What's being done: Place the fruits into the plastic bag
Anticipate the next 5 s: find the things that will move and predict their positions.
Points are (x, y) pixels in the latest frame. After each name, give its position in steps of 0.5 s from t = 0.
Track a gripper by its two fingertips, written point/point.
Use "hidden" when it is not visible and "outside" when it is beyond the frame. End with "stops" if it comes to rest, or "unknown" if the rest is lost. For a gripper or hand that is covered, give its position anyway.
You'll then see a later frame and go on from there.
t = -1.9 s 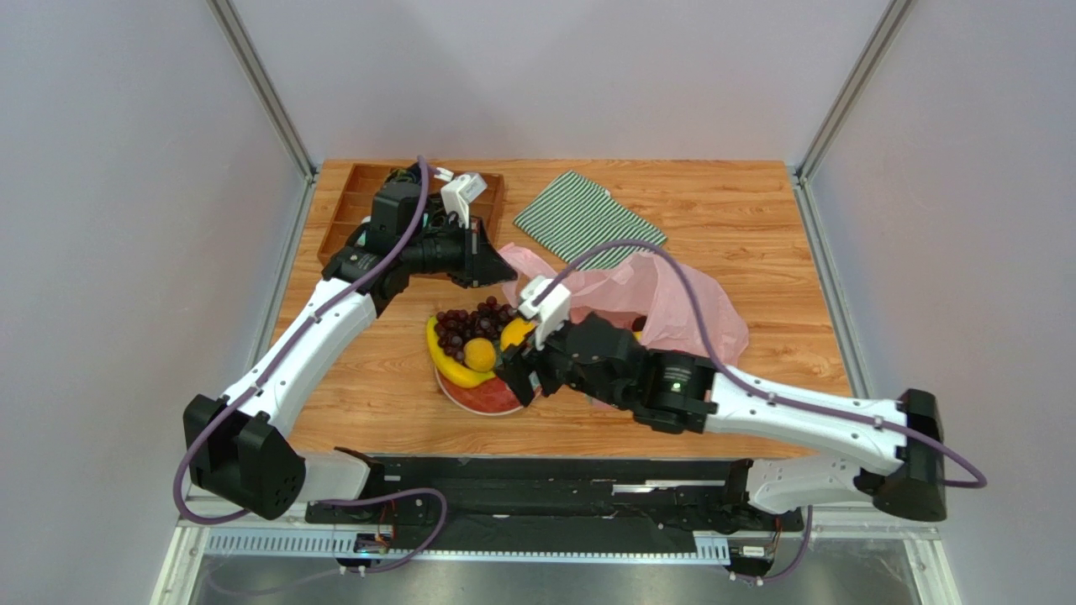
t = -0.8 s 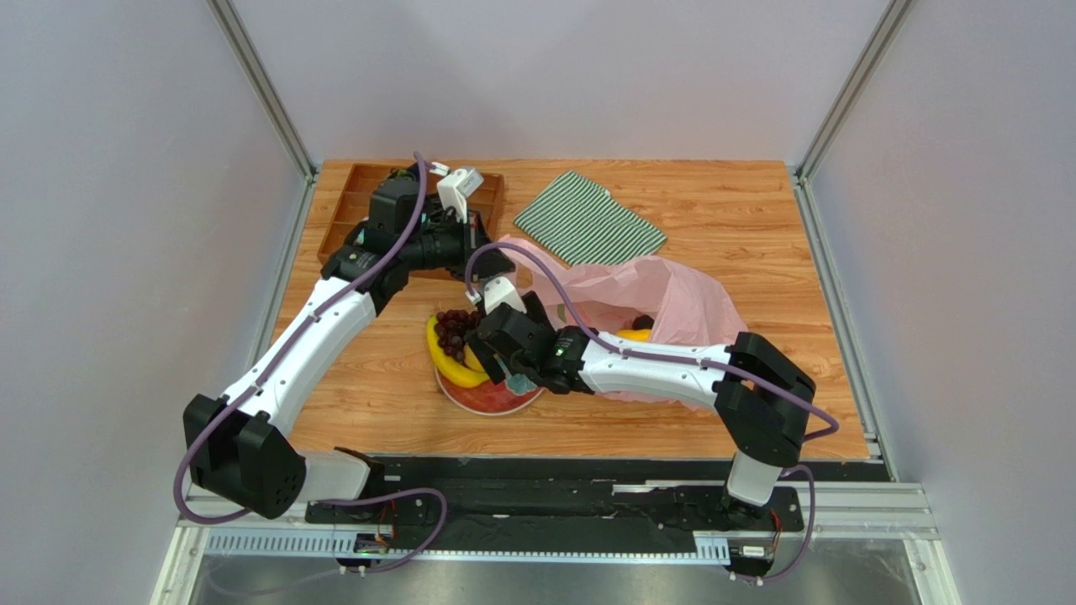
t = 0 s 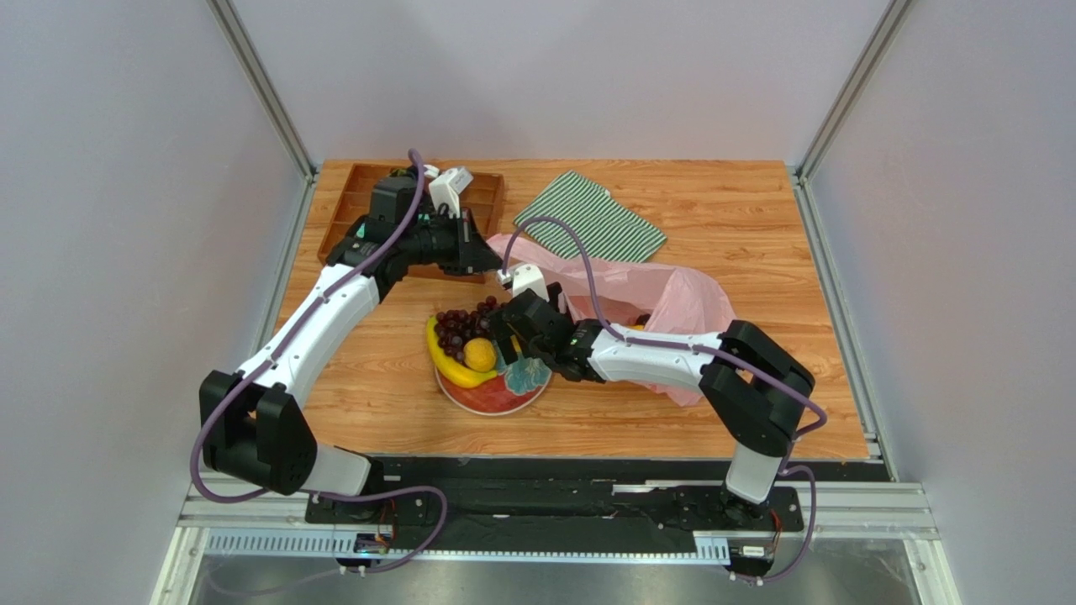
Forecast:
yellow fruit: (519, 339) (519, 341) (519, 341) (492, 354) (554, 325) (601, 334) (618, 351) (620, 358) (617, 352) hidden (615, 338)
robot's right gripper: (508, 339)/(548, 321) (504, 340)/(543, 324) (507, 344)/(542, 329) (465, 376)/(491, 341) (540, 316)/(577, 300) (597, 320)/(641, 312) (613, 336)/(655, 326) (615, 338)/(666, 328) (608, 329)/(657, 320) (542, 333)/(581, 309) (458, 376)/(486, 349)

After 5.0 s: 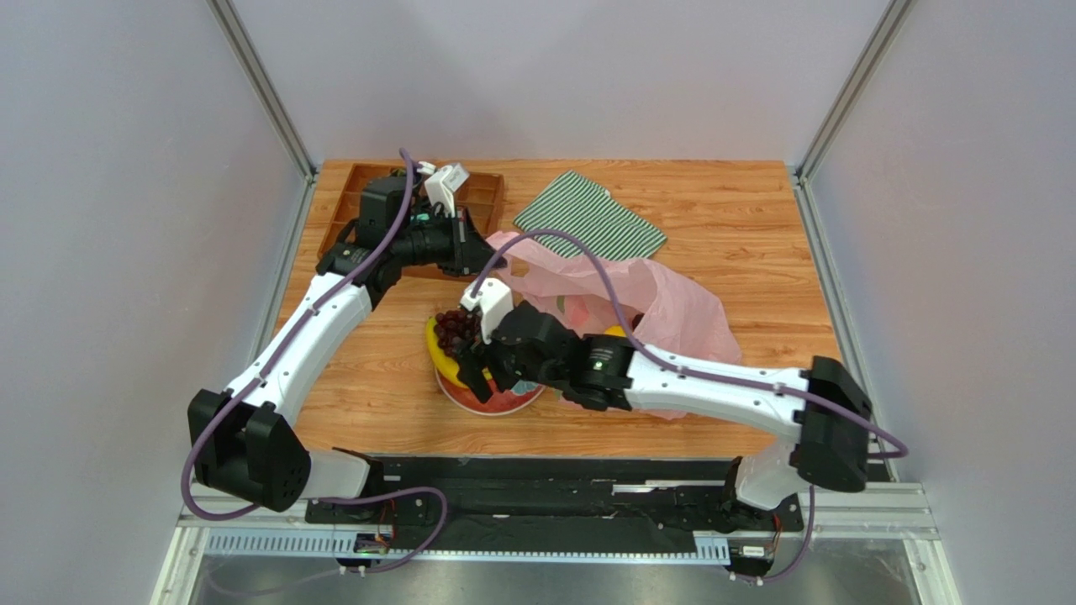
yellow fruit: (615, 338) (617, 338) (617, 338) (617, 338) (617, 338) hidden (614, 370) (612, 367) (613, 368) (615, 364) (617, 346)
small orange: hidden hidden hidden hidden (482, 361) (516, 318) hidden hidden hidden hidden (615, 309)
robot's right gripper: (460, 374)/(488, 346) (468, 367)/(496, 348) (471, 363)/(498, 347) (471, 360)/(490, 348) (484, 368)/(502, 355) (505, 344)/(525, 327) (591, 323)/(615, 316) (591, 337)/(614, 330) (590, 332)/(628, 324) (584, 328)/(621, 319) (483, 349)/(506, 326)

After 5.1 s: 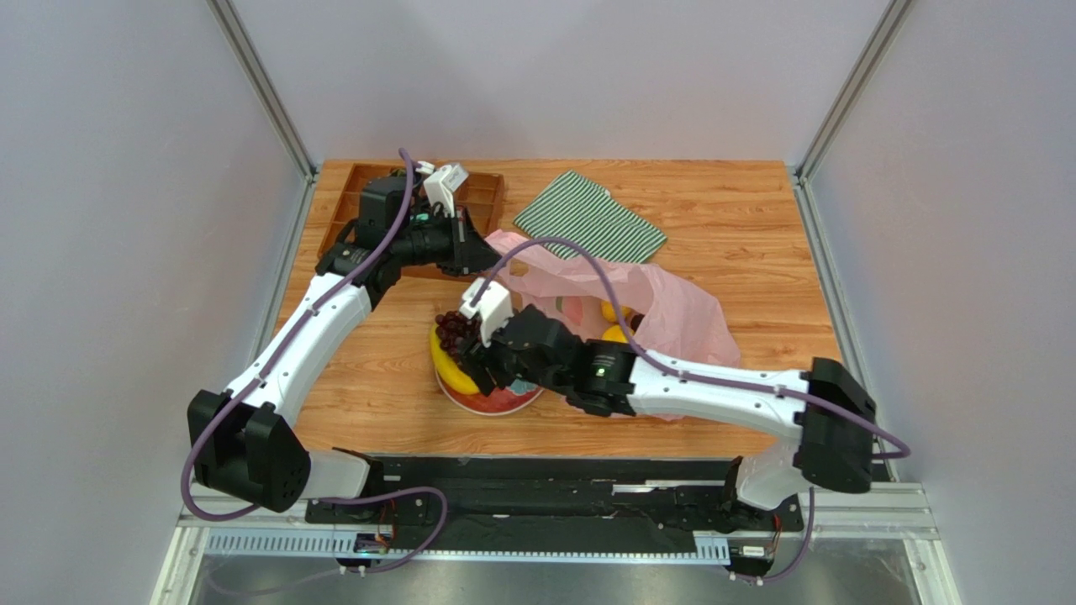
yellow fruit: (617, 339) (617, 339) (617, 339) (617, 339) (617, 339) (617, 339) hidden (610, 375) (614, 365) (617, 363) (624, 357)
banana: (456, 368) (456, 368) (456, 368) (454, 368) (444, 378) (419, 389) (465, 363) (548, 332) (572, 329) hidden (601, 333)
robot's right gripper: (460, 366)/(481, 342) (449, 396)/(468, 370) (456, 392)/(476, 367) (456, 396)/(471, 377) (455, 401)/(463, 389) (433, 425)/(439, 412) (493, 406)/(497, 391) (552, 366)/(561, 359) (560, 338)/(573, 338) (601, 324)/(616, 323) (600, 323)/(645, 321)

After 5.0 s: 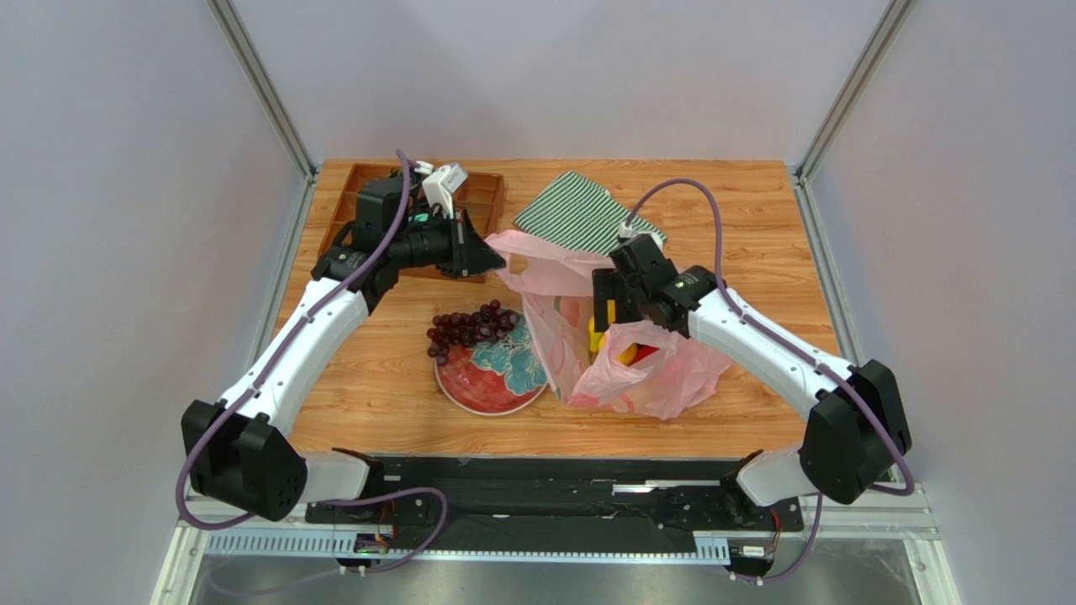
yellow fruit: (624, 356) (622, 363) hidden (619, 336) hidden (592, 370) (592, 370) (592, 370) hidden hidden (590, 371)
small orange: hidden (617, 319) (607, 303) (607, 303) hidden hidden hidden hidden (602, 302) stops
banana: (600, 333) (610, 341) (617, 315) (612, 318) (606, 319) stops
bunch of dark grapes: (469, 328) (469, 328) (469, 328) (469, 328) (468, 329) (466, 330) (466, 331) (464, 336) (451, 367) (456, 350) (493, 321)
robot's right gripper: (600, 323)/(645, 321) (569, 310)/(601, 300) (466, 376)/(487, 348) (475, 354)/(496, 340) (476, 338)/(492, 329) (485, 329)/(499, 322) (484, 325)/(494, 321) (489, 326)/(490, 326) (449, 353)/(449, 353) (466, 333)/(466, 332) (501, 297)/(501, 297)

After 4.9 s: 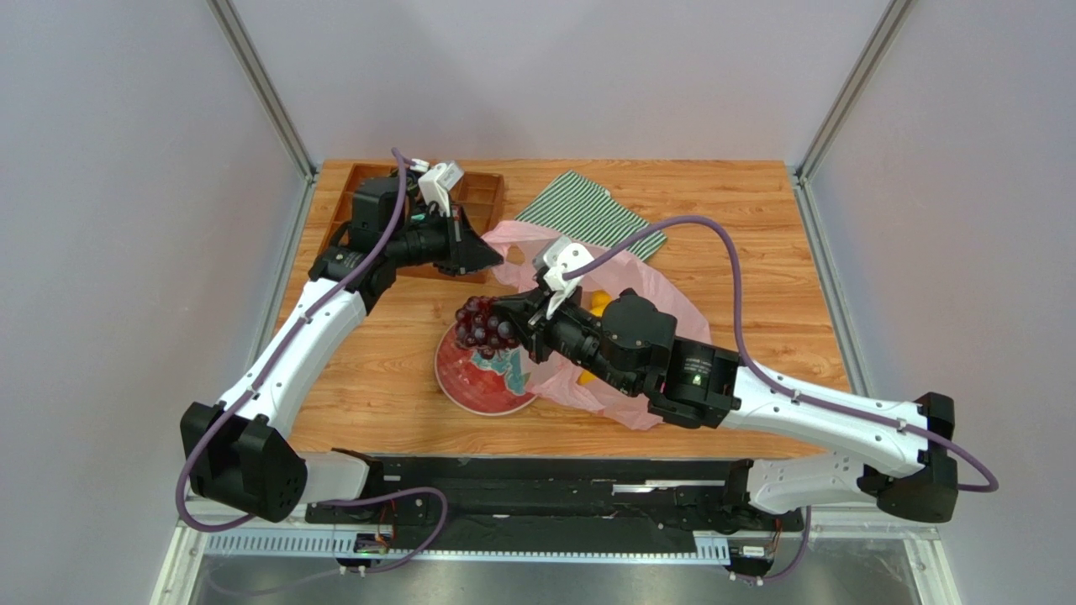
pink plastic bag: (607, 324) (605, 327) (607, 328) (608, 334) (603, 336) (599, 333) (594, 331) (610, 312) (651, 300) (662, 297) (661, 316)
banana: (600, 319) (592, 336) (592, 335) hidden (604, 333) (605, 316) (599, 328) (588, 282) hidden hidden hidden
bunch of dark grapes: (486, 326) (547, 284) (589, 295) (593, 340) (571, 352) (564, 357) hidden hidden hidden hidden hidden
robot's left gripper: (502, 258)/(502, 258) (502, 258)/(502, 258) (502, 258)/(502, 258) (503, 258)/(503, 258) (503, 259)/(503, 259) (504, 260)/(504, 260) (504, 260)/(504, 260) (554, 198)/(554, 198) (587, 164)/(587, 164) (613, 209)/(613, 209) (588, 214)/(614, 220)
robot's right gripper: (495, 302)/(495, 302) (569, 261)/(569, 261) (604, 279)/(605, 279) (588, 303)/(633, 292) (544, 319)/(586, 295) (522, 407)/(559, 368) (559, 392)/(573, 376) (633, 254)/(634, 253) (754, 206)/(754, 206) (762, 227)/(762, 227) (734, 230)/(767, 228)

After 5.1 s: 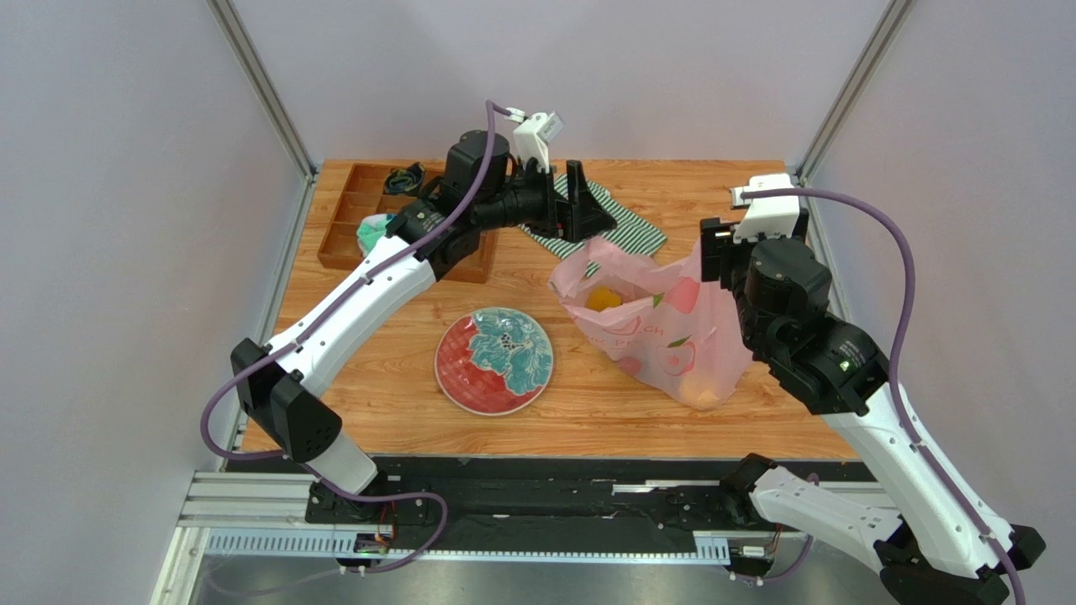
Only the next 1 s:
robot's left gripper: (582, 212)/(616, 221) (538, 198)/(572, 212) (449, 194)/(485, 193)
robot's right gripper: (718, 235)/(768, 230) (660, 260)/(717, 234) (721, 178)/(779, 183)

